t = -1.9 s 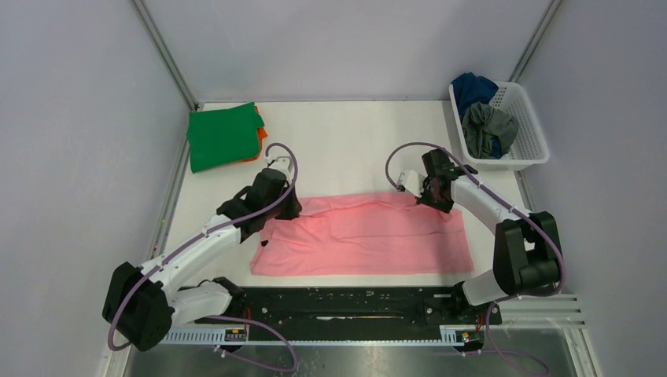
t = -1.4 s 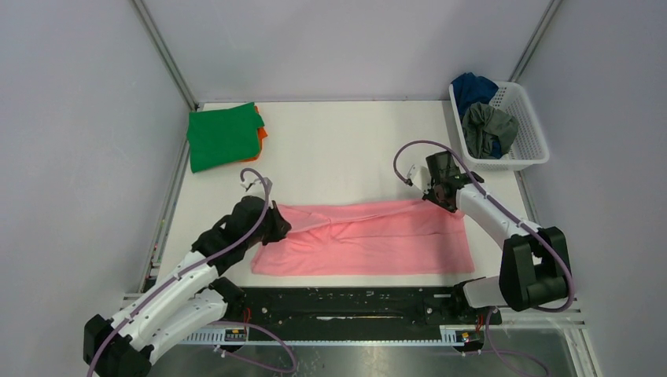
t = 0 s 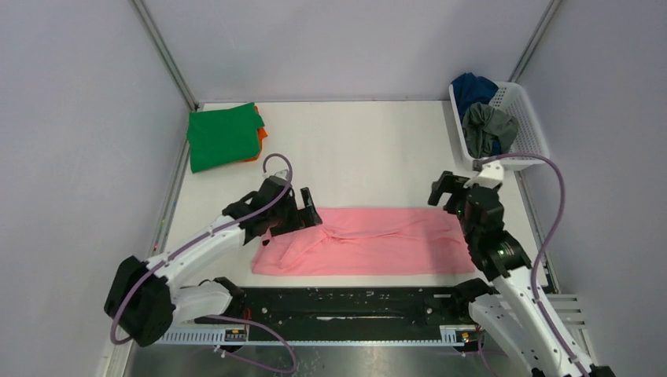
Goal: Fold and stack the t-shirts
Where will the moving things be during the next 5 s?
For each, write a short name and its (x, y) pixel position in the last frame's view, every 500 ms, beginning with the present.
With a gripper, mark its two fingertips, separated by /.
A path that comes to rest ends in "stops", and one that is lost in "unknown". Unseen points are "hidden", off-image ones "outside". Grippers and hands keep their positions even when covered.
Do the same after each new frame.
pink t-shirt: (363, 242) (363, 242) (363, 243) (363, 240) (369, 226) (369, 207) (361, 197) stops
robot's left gripper: (295, 229)/(321, 222) (308, 235)/(333, 230) (321, 280)/(345, 287) (308, 236)/(331, 226) (329, 184)/(347, 168) (363, 147)/(375, 129) (363, 128)/(372, 110) (352, 116)/(366, 103) (326, 253)/(350, 256) (328, 269)/(346, 270) (337, 273)/(337, 273)
robot's right gripper: (434, 183)/(466, 189) (428, 206)/(458, 214) (432, 207)/(462, 216) (407, 217)/(433, 224) (394, 221)/(418, 230) (341, 251)/(364, 254) (342, 241)/(366, 240) (376, 240)/(402, 241) (387, 257)/(414, 260) (385, 262)/(408, 265) (391, 272)/(391, 272)

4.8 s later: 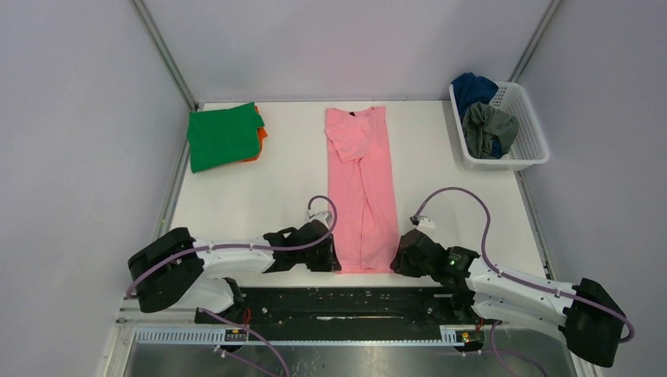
pink t-shirt: (361, 191) (359, 202) (357, 189) (356, 177) (356, 172) (356, 172) (356, 173) (355, 181) (352, 212) (352, 204) (352, 197)
robot's left gripper: (338, 269)/(340, 269) (334, 282)/(334, 282) (339, 237)/(339, 237) (334, 195)/(335, 195) (327, 171)/(337, 165) (310, 200)/(332, 193) (326, 225)/(339, 221) (329, 234)/(329, 234) (321, 261)/(321, 261) (317, 203)/(317, 203) (318, 168)/(318, 168)
robot's right gripper: (389, 266)/(396, 267) (389, 282)/(389, 282) (385, 242)/(385, 242) (377, 191)/(377, 191) (371, 164)/(382, 170) (384, 198)/(401, 207) (383, 219)/(394, 225) (384, 232)/(384, 232) (390, 265)/(390, 265) (387, 213)/(387, 213) (384, 172)/(384, 172)

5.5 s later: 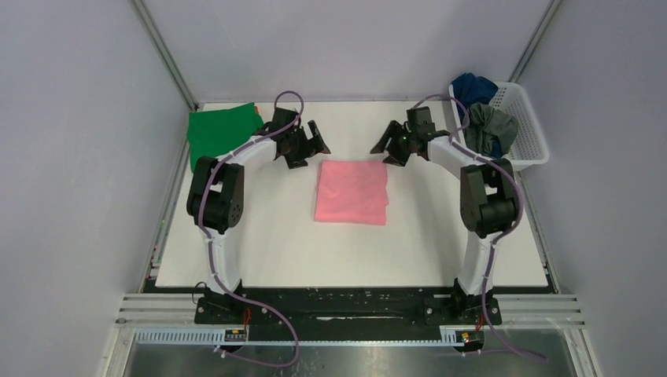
pink t-shirt: (351, 192) (351, 192) (351, 192) (333, 176) (293, 148) (268, 129) (245, 112) (237, 113) (230, 121) (223, 128) (222, 129)
robot's left gripper: (308, 162)/(329, 151) (303, 177)/(324, 168) (320, 186)/(333, 183) (318, 170)/(319, 170) (267, 123)/(267, 123) (251, 106)/(251, 106) (236, 91)/(236, 91) (222, 82)/(223, 82) (213, 108)/(213, 108) (186, 122)/(212, 120) (216, 111)/(244, 98)
robot's right gripper: (370, 149)/(384, 159) (383, 169)/(403, 181) (397, 182)/(420, 193) (407, 185)/(432, 194) (414, 184)/(440, 193) (414, 185)/(440, 194) (414, 186)/(440, 195) (415, 186)/(442, 195) (414, 190)/(440, 199) (415, 190)/(442, 200) (426, 188)/(452, 200)

